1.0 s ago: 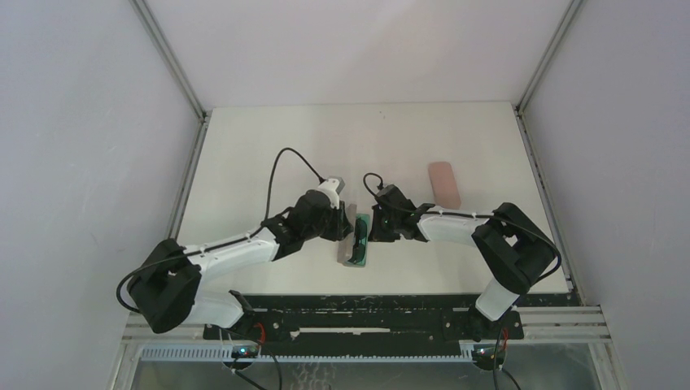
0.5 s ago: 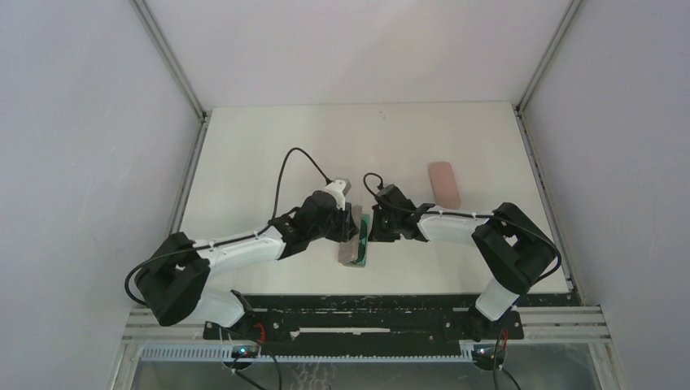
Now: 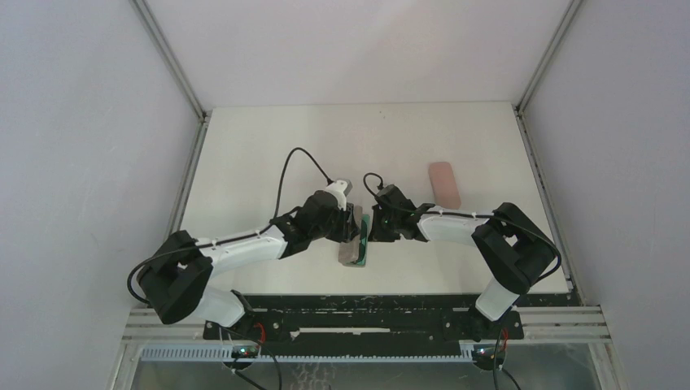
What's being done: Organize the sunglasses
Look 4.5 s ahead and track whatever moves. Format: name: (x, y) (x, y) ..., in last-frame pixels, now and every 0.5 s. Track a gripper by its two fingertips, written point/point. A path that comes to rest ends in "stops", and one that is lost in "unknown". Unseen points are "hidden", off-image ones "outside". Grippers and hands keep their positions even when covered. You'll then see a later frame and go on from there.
grey glasses case with green lining: (354, 237) (354, 238) (354, 238) (354, 238) (354, 238) (380, 204) (378, 187) stops
left gripper: (357, 234)/(356, 220) (356, 241)/(357, 225) (359, 243)/(361, 224) (369, 252)/(378, 224) (367, 251)/(376, 226) (394, 216)/(399, 196) (392, 199)/(395, 183) (397, 197)/(399, 181) (378, 198)/(381, 172) (316, 215)/(323, 189)
right gripper: (370, 239)/(372, 225) (369, 238)/(371, 225) (393, 233)/(388, 221) (414, 236)/(408, 218) (418, 239)/(412, 221) (424, 243)/(419, 226) (427, 243)/(421, 226) (427, 242)/(422, 225) (435, 239)/(428, 217) (443, 243)/(433, 213)

